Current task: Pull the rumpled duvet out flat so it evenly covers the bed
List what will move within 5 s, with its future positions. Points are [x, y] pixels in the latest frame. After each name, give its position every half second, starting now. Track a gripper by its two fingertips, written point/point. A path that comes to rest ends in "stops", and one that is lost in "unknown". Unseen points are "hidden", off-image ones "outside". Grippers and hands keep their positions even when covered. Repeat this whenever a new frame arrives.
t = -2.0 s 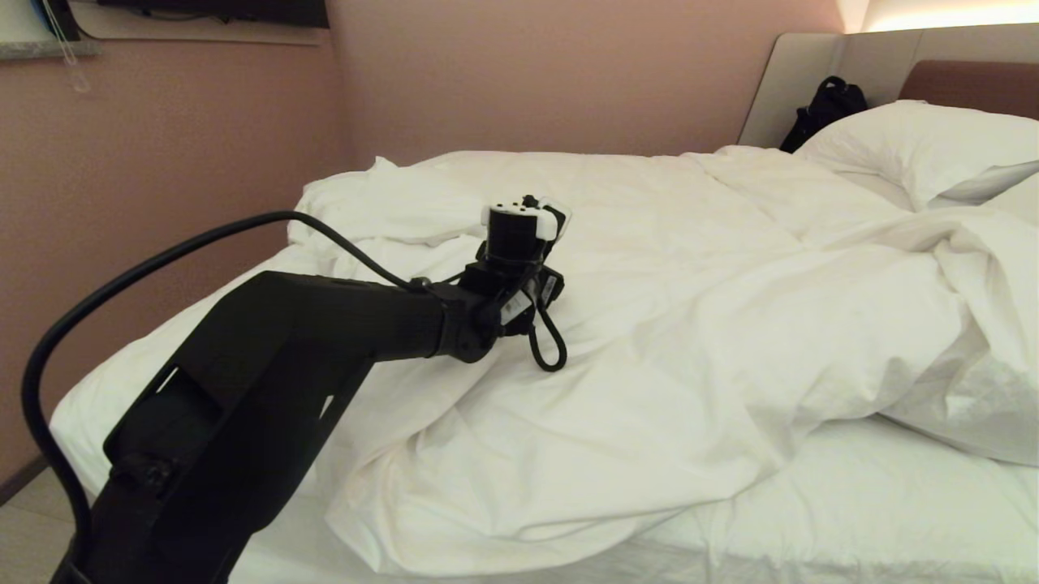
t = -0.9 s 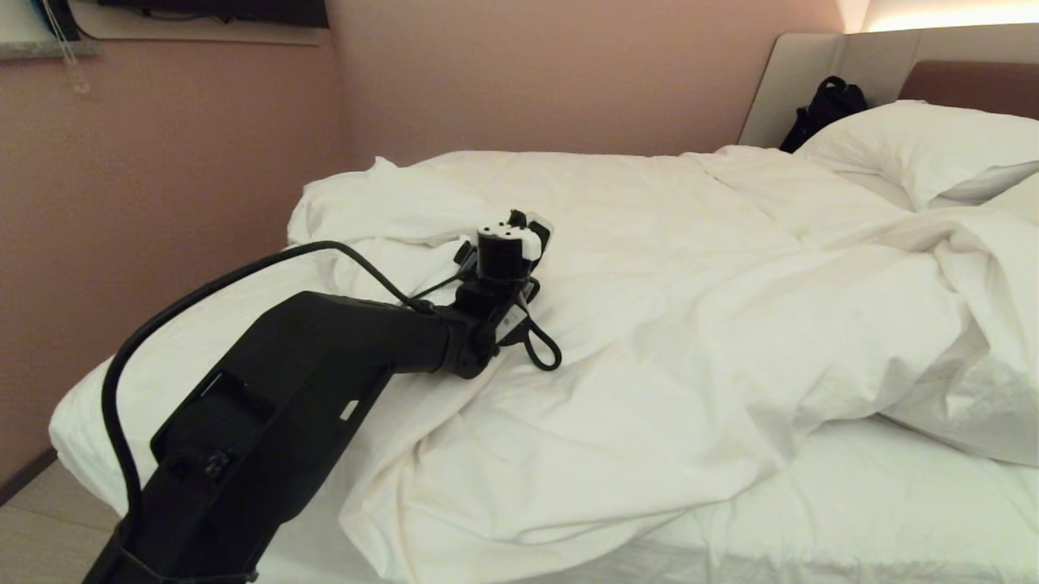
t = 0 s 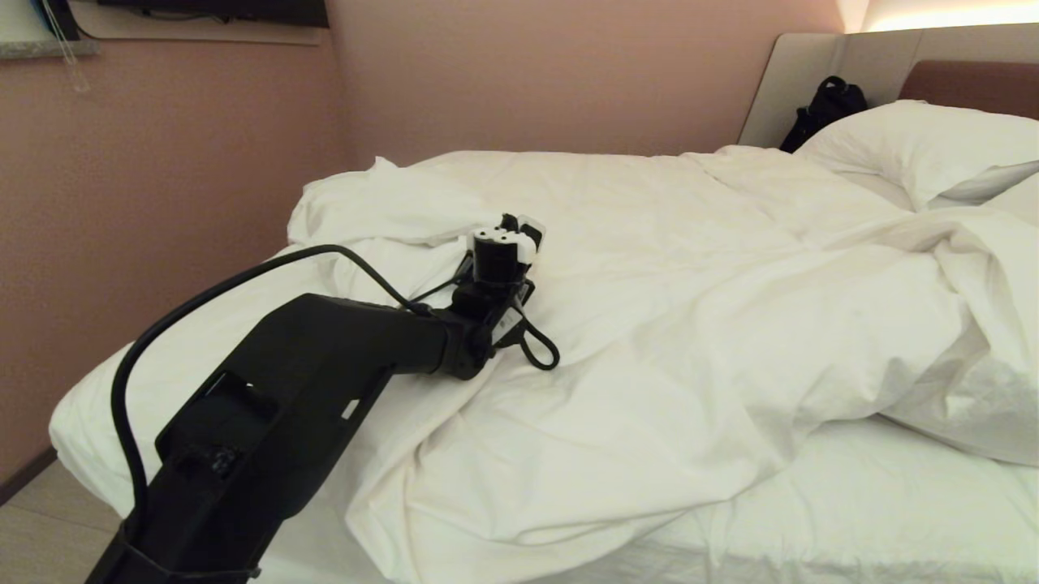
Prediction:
white duvet: [646, 323] [646, 323] [638, 326] [621, 326] [587, 327] [557, 344] [541, 354] [531, 359] stops
robot's left gripper: [469, 250]/[502, 266] [467, 239]/[470, 240] [442, 203]/[446, 203] [347, 161]/[351, 162] [194, 188]/[201, 188] [111, 300]/[118, 300] [36, 365]/[44, 364] outside/[6, 450] outside/[7, 516] outside/[26, 522] outside/[18, 419]

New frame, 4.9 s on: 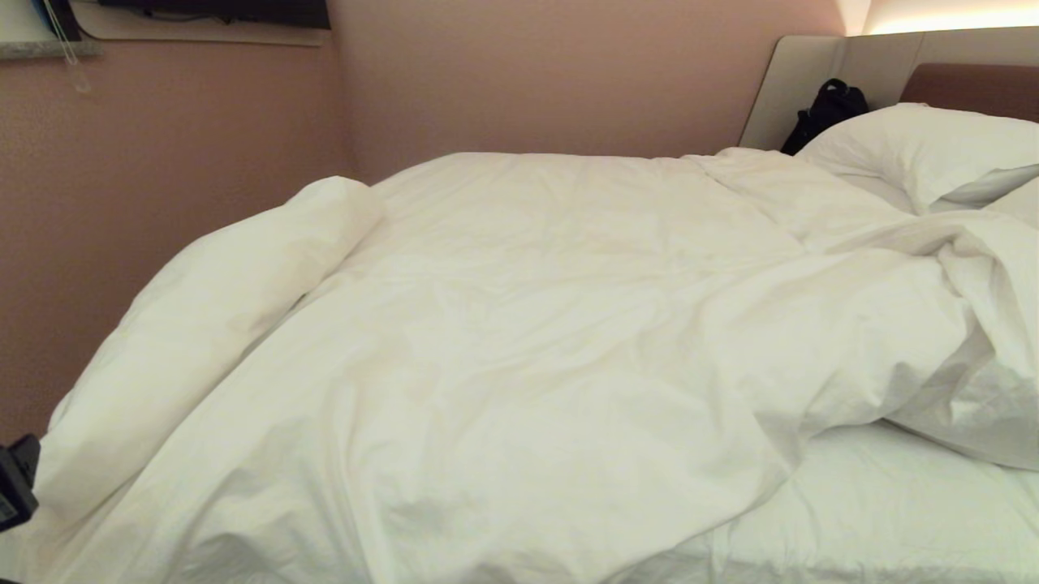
robot's left gripper: outside/[29, 441] outside outside outside outside [15, 294]/[16, 291] [59, 325]/[60, 323] [64, 342]/[65, 340] [82, 370]/[92, 346] [119, 391]/[137, 340] [153, 387]/[171, 328]

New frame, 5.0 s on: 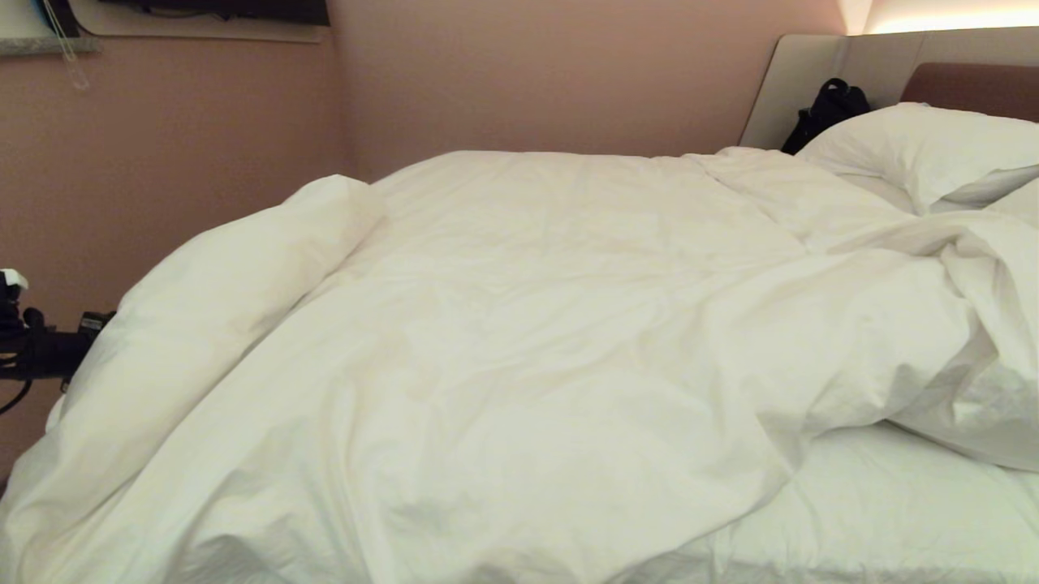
white duvet: [531, 363] [531, 363] [531, 363] [531, 363] [531, 363] [531, 363] [530, 362] [519, 359] [506, 359] stops
robot's left gripper: [153, 387]/[171, 328] [156, 380]/[172, 316] [165, 372]/[176, 307] [172, 366]/[178, 299] [176, 361]/[178, 296] [175, 332]/[176, 320] [165, 315]/[166, 313] [105, 294]/[105, 291] [17, 278]/[18, 275] outside outside

